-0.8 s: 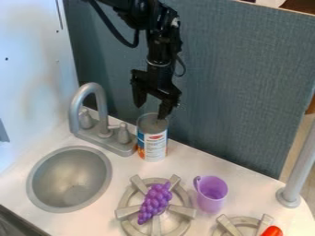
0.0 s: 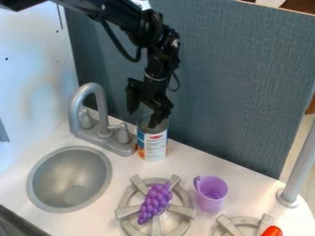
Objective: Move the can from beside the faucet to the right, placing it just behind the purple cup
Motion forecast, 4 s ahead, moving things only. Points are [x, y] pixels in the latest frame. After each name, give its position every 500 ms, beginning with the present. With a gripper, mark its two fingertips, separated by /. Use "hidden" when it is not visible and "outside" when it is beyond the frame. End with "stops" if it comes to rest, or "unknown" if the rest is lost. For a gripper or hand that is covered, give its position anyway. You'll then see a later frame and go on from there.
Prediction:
tin can: [152, 137] [152, 139] [153, 140] [157, 143] [180, 151] [203, 162] [206, 168] stops
black robot gripper: [131, 113]/[151, 128] [129, 116]/[149, 129] [127, 119]/[148, 130] [131, 126]/[152, 134] [157, 136]/[179, 142] [181, 151]/[204, 157] [182, 157]/[206, 166] [169, 148]/[194, 159] [158, 175]/[182, 191]

